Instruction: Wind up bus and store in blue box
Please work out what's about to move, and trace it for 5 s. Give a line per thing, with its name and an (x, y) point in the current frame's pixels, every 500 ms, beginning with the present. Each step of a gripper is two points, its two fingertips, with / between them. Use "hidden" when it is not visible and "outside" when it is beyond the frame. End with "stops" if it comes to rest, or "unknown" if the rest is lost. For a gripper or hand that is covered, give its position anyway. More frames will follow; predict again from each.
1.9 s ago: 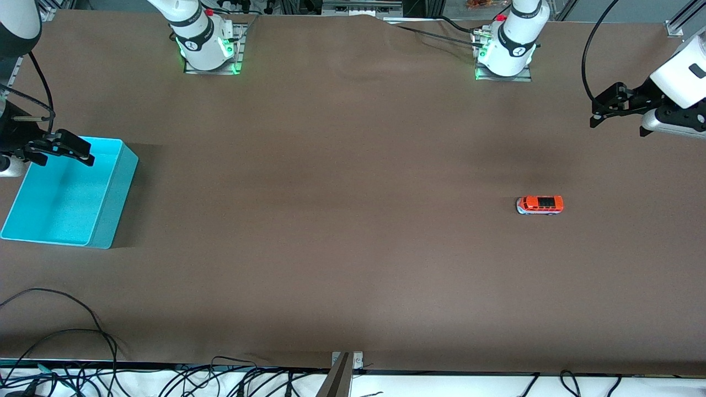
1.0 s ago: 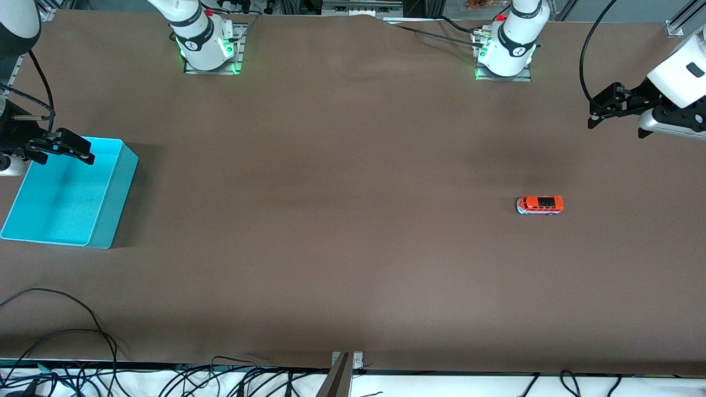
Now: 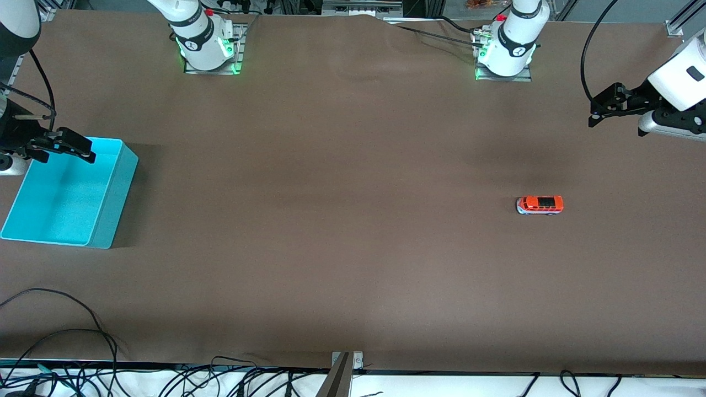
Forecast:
robot's left gripper: (592, 123)/(638, 131) (591, 121)/(637, 130) (588, 124)/(633, 132) (588, 124)/(633, 132) (592, 122)/(636, 137) (601, 151)/(637, 177) (571, 167)/(590, 197) (547, 180)/(557, 209) (543, 191)/(547, 218) (543, 196)/(545, 215) (542, 199)/(543, 213)

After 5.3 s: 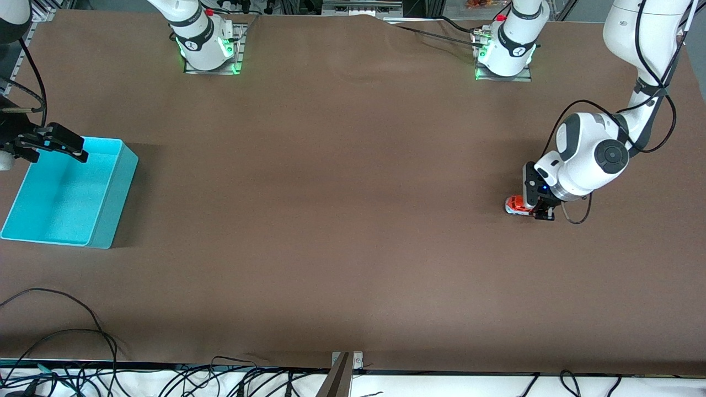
orange toy bus: (528, 205) (514, 203) (532, 204) (558, 205) (581, 205) (598, 206) (596, 205) (585, 205) (528, 204) (415, 203) (267, 202)
robot's left gripper: (532, 199)/(532, 214) (513, 195)/(514, 210) (533, 197)/(534, 212) (564, 197)/(565, 212) (587, 199)/(589, 214) (602, 199)/(604, 214) (599, 195)/(601, 214) (608, 183)/(610, 211) (614, 179)/(620, 209) (632, 175)/(649, 207) (643, 162)/(670, 194)

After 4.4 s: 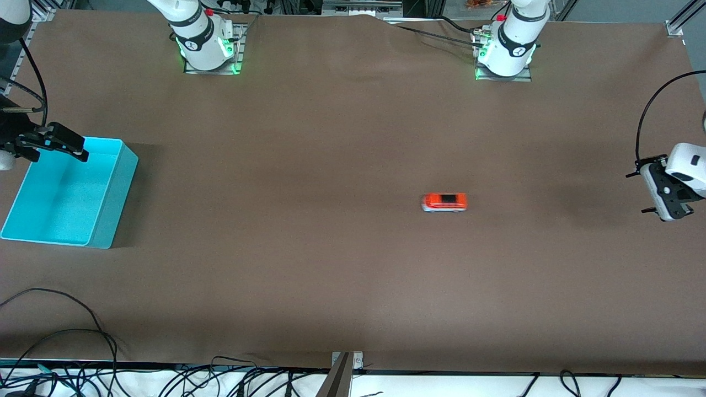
orange toy bus: (445, 203) (297, 202) (149, 202) (157, 204) stops
robot's left gripper: (631, 177)/(645, 209) (643, 165)/(667, 197) (639, 152)/(673, 180) (632, 157)/(672, 170) (628, 163)/(670, 167) (626, 163)/(669, 165) (610, 149)/(654, 152) (599, 118)/(644, 123) (599, 124)/(644, 130) stops
robot's right gripper: (38, 156)/(82, 156) (38, 156)/(82, 156) (38, 156)/(82, 156) (38, 156)/(82, 156) (39, 155)/(83, 155) (45, 157)/(88, 157) (67, 169)/(108, 168) (96, 177)/(133, 176) (121, 186)/(153, 185) (130, 182)/(158, 190) (143, 185)/(157, 208)

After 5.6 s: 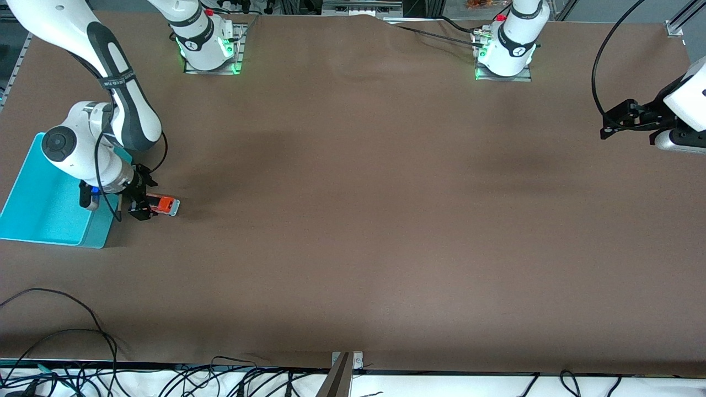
orange toy bus: (157, 204) (156, 203) (153, 200) (140, 185) (102, 172) (78, 170) (73, 171) (67, 173) stops
robot's right gripper: (152, 185)/(152, 212) (157, 187)/(158, 213) (154, 196)/(156, 211) (137, 176)/(149, 187) (96, 166)/(112, 172) (63, 160)/(82, 165) (63, 158)/(83, 161) (56, 164)/(75, 166) (57, 171)/(76, 173) (47, 167)/(80, 172) (29, 157)/(68, 162)

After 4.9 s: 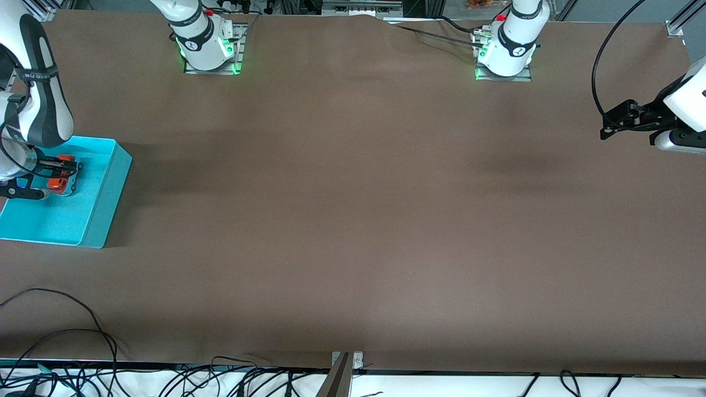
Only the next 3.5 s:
robot's right gripper: (30, 159)/(68, 164) (28, 143)/(68, 149) (29, 115)/(63, 123) (64, 112)/(100, 116) (92, 133)/(129, 138) (85, 139)/(123, 145) stops

